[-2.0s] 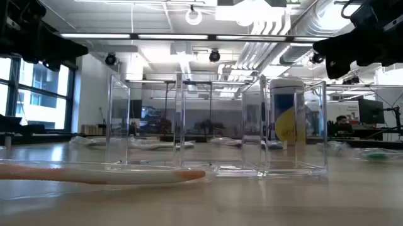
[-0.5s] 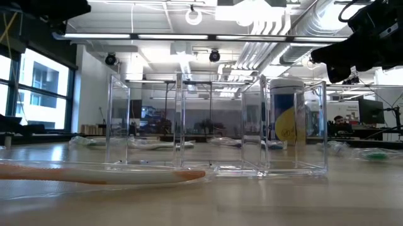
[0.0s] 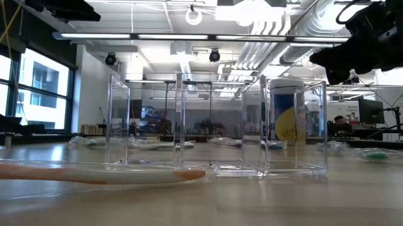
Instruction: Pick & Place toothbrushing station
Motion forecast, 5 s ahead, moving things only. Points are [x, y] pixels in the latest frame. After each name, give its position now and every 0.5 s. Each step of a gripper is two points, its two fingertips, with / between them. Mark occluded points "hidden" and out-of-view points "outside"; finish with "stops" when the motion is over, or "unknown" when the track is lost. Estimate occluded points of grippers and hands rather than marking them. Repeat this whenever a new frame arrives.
wrapped green toothbrush: [98, 143] [98, 143] [98, 143] [98, 143] [98, 143] [98, 143] [95, 142] [94, 127] [103, 76] hidden hidden
robot's left gripper: [101, 18]/[95, 12] [82, 36]/[76, 31] [102, 64]/[98, 62] [105, 107]/[100, 107] [101, 134]/[91, 136] [100, 144]/[91, 145] [87, 155]/[81, 156] [79, 139]/[78, 139] [118, 66]/[117, 67] outside outside
robot's right gripper: [311, 60]/[311, 60] [310, 57]/[310, 57] [310, 51]/[310, 51] [310, 54]/[310, 54] [309, 60]/[309, 60] [309, 62]/[309, 63] [309, 62]/[309, 62] [309, 62]/[309, 62] [312, 55]/[312, 56] outside outside

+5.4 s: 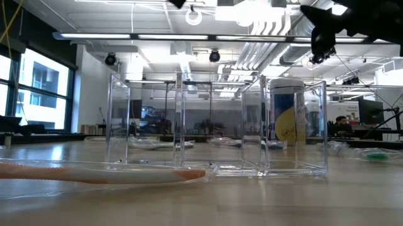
wrapped green toothbrush: hidden hidden [303, 14] [310, 17] [314, 15] [301, 23] [288, 28] [292, 21] [307, 8] [299, 6] [283, 8]
robot's left gripper: outside [285, 2]/[284, 3] [291, 14]/[290, 15] [295, 17]/[294, 18] [295, 17]/[294, 19] [297, 21]/[290, 30] [295, 12]/[282, 35] outside/[246, 16] [190, 9]/[190, 21] [142, 56]/[136, 55] [130, 10]/[131, 6]
robot's right gripper: outside/[300, 8] outside/[285, 10] outside/[279, 12] outside/[270, 11] outside/[271, 9] [276, 3]/[275, 4] [273, 7]/[273, 8] outside outside outside outside

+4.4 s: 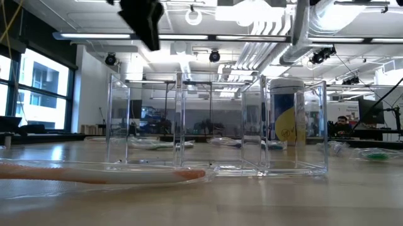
wrapped green toothbrush: [303, 5] [285, 8] [273, 11] [272, 23] [271, 34] [269, 46] [265, 54] [261, 62] [258, 70] [256, 78] [256, 84]
robot's left gripper: [156, 52]/[151, 53] [131, 16]/[130, 13] [133, 31]/[133, 27] [140, 21]/[142, 15] [141, 23]/[143, 18] [143, 30]/[145, 28] stops
robot's right gripper: outside outside outside outside outside outside outside/[230, 0] [230, 12]/[230, 12] [230, 13]/[228, 16] [229, 19]/[224, 29] [226, 25]/[220, 45]

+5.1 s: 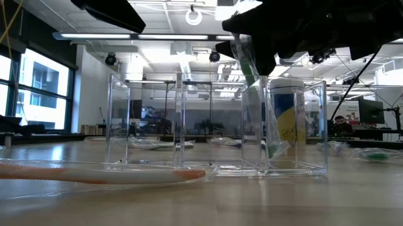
wrapped green toothbrush: [256, 85] [258, 94] stops
wrapped green toothbrush: [390, 155] [390, 155] [390, 155] [390, 155] [390, 155] [390, 155] [392, 155] [394, 155] [391, 144] [373, 110] [345, 72]
robot's right gripper: [225, 26]/[219, 46] [232, 30]/[227, 49] [271, 19]/[260, 37] [333, 50]/[316, 64] [391, 94]/[374, 106] [399, 124]/[384, 128] outside/[399, 160] outside [397, 157]/[396, 157] [347, 108]/[346, 108] [309, 71]/[308, 71]

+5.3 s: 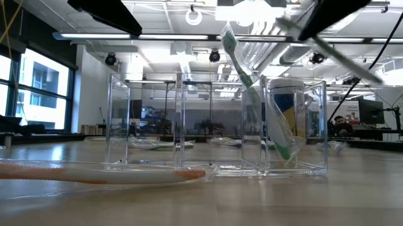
robot's left gripper: [141, 33]/[141, 31] [145, 29]/[145, 26] outside outside outside outside outside outside outside outside outside
robot's right gripper: [300, 39]/[300, 39] outside outside outside outside outside outside outside outside outside outside

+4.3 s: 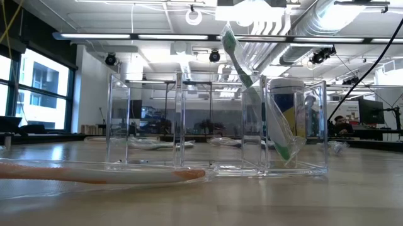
wrapped green toothbrush: hidden hidden hidden hidden hidden hidden [145, 11] [148, 20] [149, 33] [159, 47] [162, 48]
robot's left gripper: outside outside outside outside outside outside outside [165, 9]/[164, 6] [160, 22]/[158, 19] [176, 42]/[174, 38] [176, 43]/[174, 38]

